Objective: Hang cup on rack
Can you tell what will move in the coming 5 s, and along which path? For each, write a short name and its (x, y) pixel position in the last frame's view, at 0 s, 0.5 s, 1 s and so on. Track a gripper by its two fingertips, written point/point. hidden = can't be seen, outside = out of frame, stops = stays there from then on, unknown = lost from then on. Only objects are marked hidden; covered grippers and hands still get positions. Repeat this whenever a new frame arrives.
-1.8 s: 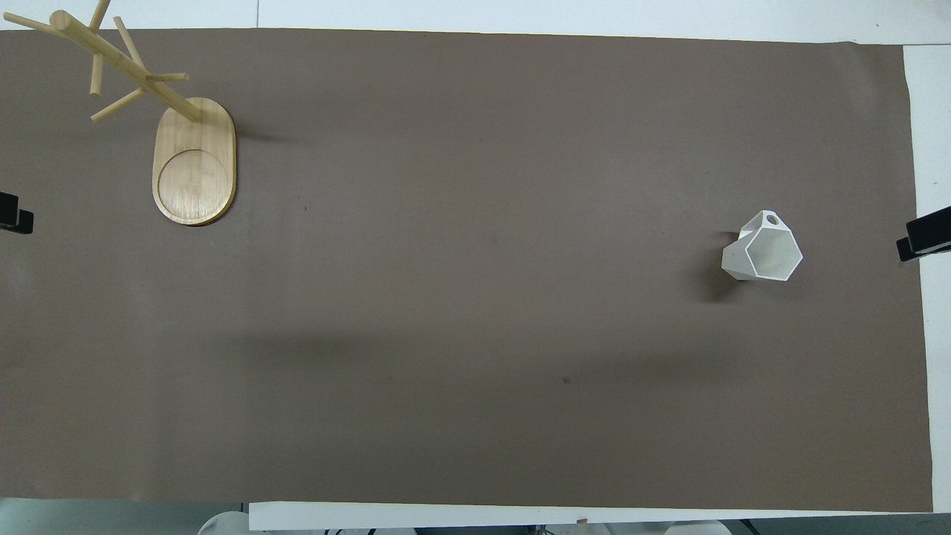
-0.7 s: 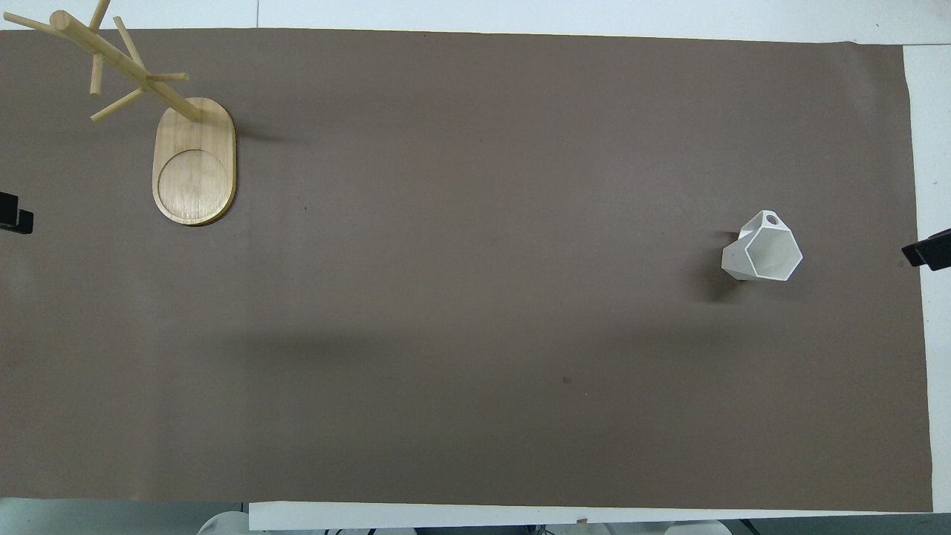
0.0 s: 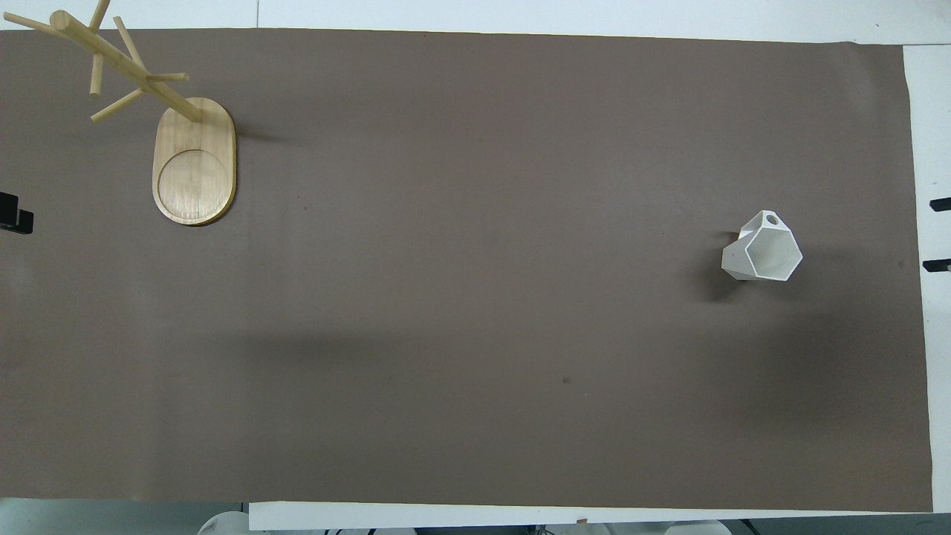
white hexagonal cup: (764, 248) (764, 248) (763, 248) (762, 248) (761, 248) (760, 249) (739, 245) (616, 203) (489, 177) (425, 184) (402, 191)
robot's left gripper: (18, 223)/outside (18, 223)/outside (19, 223)/outside (18, 223)/outside (18, 223)/outside (18, 223)/outside (18, 223)/outside (18, 223)/outside (88, 221)/outside (296, 218)/(218, 235) (362, 195)/(294, 228)
robot's right gripper: (935, 206)/(928, 262) (830, 213)/(830, 266) (778, 233)/(777, 286) (764, 235)/(762, 288) (761, 227)/(756, 279) (748, 233)/(745, 284) (724, 236)/(723, 279) (621, 188)/(622, 233) (465, 165)/(459, 213) (422, 163)/(410, 214) (402, 179)/(390, 230)

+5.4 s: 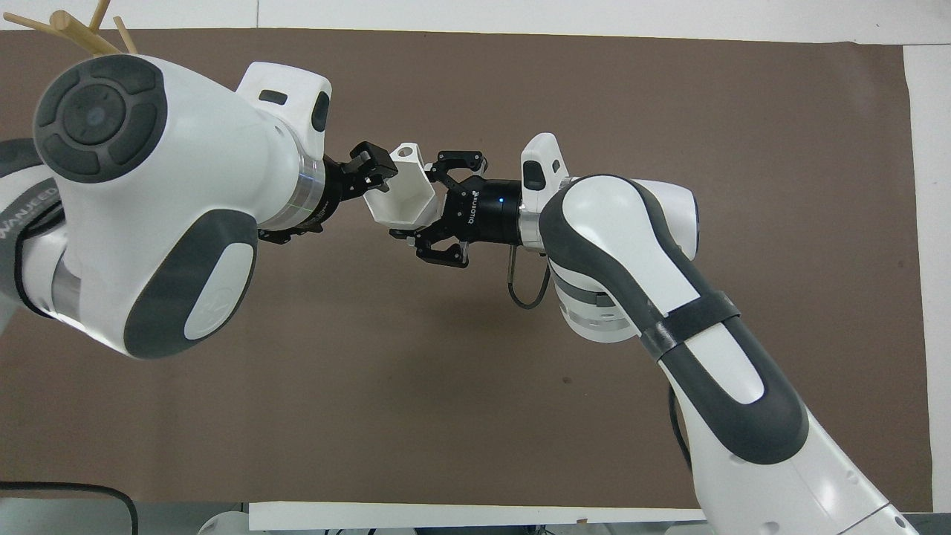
white hexagonal cup: (401, 190) (405, 190) (407, 187) (389, 164) (334, 133) (279, 142) (268, 129) (241, 109) (212, 93) (198, 97) (187, 101)
robot's left gripper: (373, 183)/(313, 221) (382, 202)/(363, 215) (380, 212)/(378, 213) (360, 191)/(358, 193) (322, 148)/(320, 150) (263, 179)/(262, 181) (254, 163)/(253, 164) (214, 126)/(213, 128) (199, 122)/(198, 123) (176, 129)/(173, 135) (161, 129)/(131, 175)
robot's right gripper: (404, 177)/(392, 228) (407, 176)/(394, 227) (413, 171)/(400, 227) (541, 128)/(522, 186) (710, 134)/(694, 192) (830, 130)/(799, 181) (943, 198)/(877, 210) outside/(920, 251) outside/(918, 250) stops

